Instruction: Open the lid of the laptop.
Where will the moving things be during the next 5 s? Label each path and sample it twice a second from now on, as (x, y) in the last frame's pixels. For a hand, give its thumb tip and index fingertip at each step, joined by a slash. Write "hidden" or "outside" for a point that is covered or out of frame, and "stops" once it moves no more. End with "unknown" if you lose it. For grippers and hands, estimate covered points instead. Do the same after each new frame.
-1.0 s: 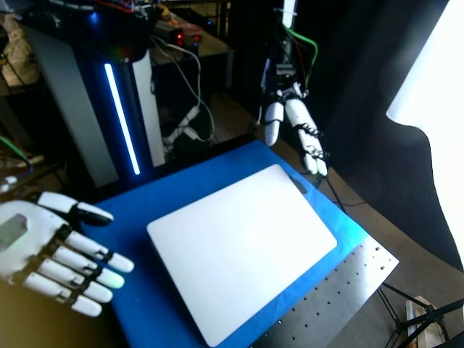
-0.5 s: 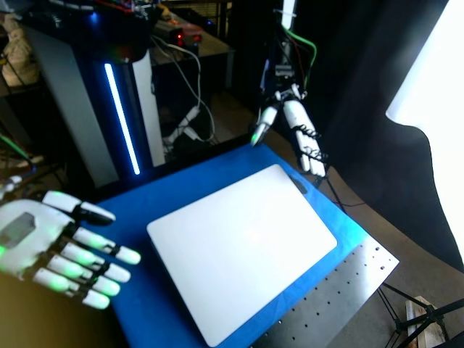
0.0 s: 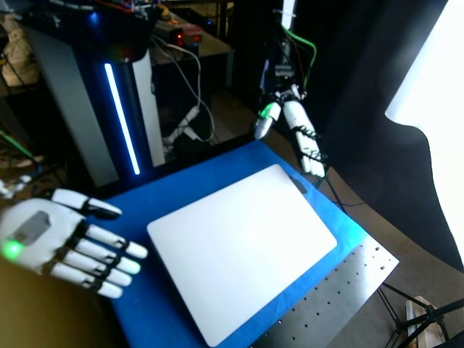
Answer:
silver laptop: (241, 248) (241, 248) (241, 248) (241, 248) (241, 248) (242, 248) (243, 249) (244, 250) (244, 251) (247, 250) (254, 252)
left robot hand: (120, 213)/(146, 254) (126, 212)/(154, 246) (136, 200)/(157, 236) (142, 192)/(168, 225) (151, 193)/(179, 220) (158, 197)/(186, 223) (164, 201)/(192, 225) (164, 200)/(192, 227) (164, 201)/(192, 228) (163, 202)/(193, 229) (161, 204)/(197, 231)
right robot hand: (257, 138)/(307, 171) (257, 140)/(304, 173) (257, 141)/(304, 174) (255, 143)/(302, 175) (254, 144)/(299, 177) (251, 149)/(297, 179) (249, 155)/(297, 183) (248, 172)/(299, 202) (248, 180)/(299, 208) (256, 178)/(324, 201) (288, 183)/(390, 202)

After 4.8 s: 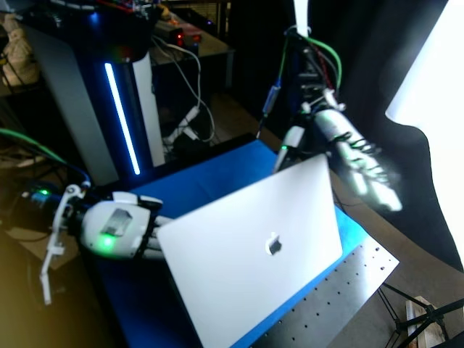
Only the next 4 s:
silver laptop: (250, 249) (260, 258) (261, 265) (271, 273) (276, 275) (279, 277) (281, 278) (273, 273) (265, 268)
left robot hand: (162, 203)/(195, 230) (160, 206)/(200, 233) (161, 206)/(203, 232) (163, 204)/(207, 229) (163, 201)/(208, 225) (164, 197)/(209, 222) (164, 194)/(210, 218) (162, 188)/(206, 217) (160, 181)/(203, 215)
right robot hand: (273, 176)/(362, 194) (311, 194)/(432, 214) (354, 219)/(460, 229) (381, 232)/(463, 241) (392, 235)/(463, 243) (402, 236)/(463, 243) (411, 237)/(463, 243) (365, 202)/(452, 207) (319, 167)/(439, 170)

